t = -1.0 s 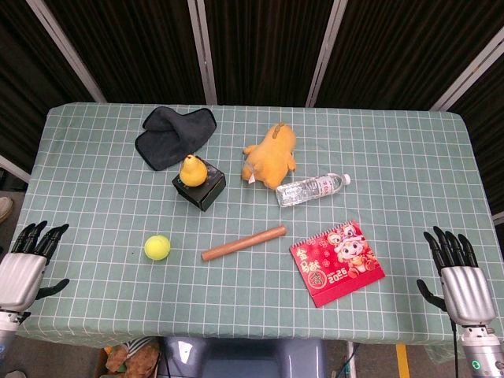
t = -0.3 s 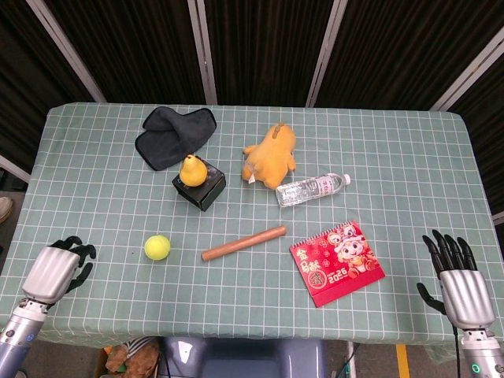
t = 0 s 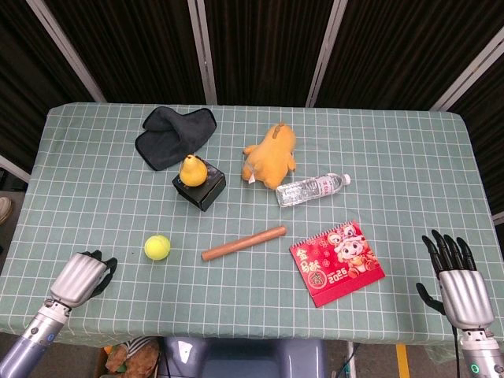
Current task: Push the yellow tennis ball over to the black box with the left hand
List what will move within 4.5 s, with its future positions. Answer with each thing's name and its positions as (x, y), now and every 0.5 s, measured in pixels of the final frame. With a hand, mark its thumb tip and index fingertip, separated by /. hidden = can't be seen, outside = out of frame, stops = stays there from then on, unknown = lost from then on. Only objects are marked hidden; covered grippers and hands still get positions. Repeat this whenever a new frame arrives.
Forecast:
yellow tennis ball: (157, 247) (157, 247) (157, 247) (170, 236) (174, 224) (178, 211) (184, 201) (187, 196) hidden (194, 190)
left hand: (112, 273)/(110, 270) (147, 268)/(141, 272) (157, 265)/(150, 270) (165, 252)/(159, 255) (172, 238)/(166, 242) (178, 226)/(171, 229) (183, 222)/(179, 223) (184, 227)/(191, 215) (166, 240)/(179, 210) (128, 272)/(140, 227)
right hand: (418, 283)/(423, 235) (421, 282)/(428, 234) (422, 282)/(430, 234) (429, 281)/(438, 233) (429, 282)/(439, 233) (432, 284)/(442, 235) (431, 286)/(442, 238) (431, 288)/(442, 239) (434, 288)/(446, 239) (431, 285)/(442, 236)

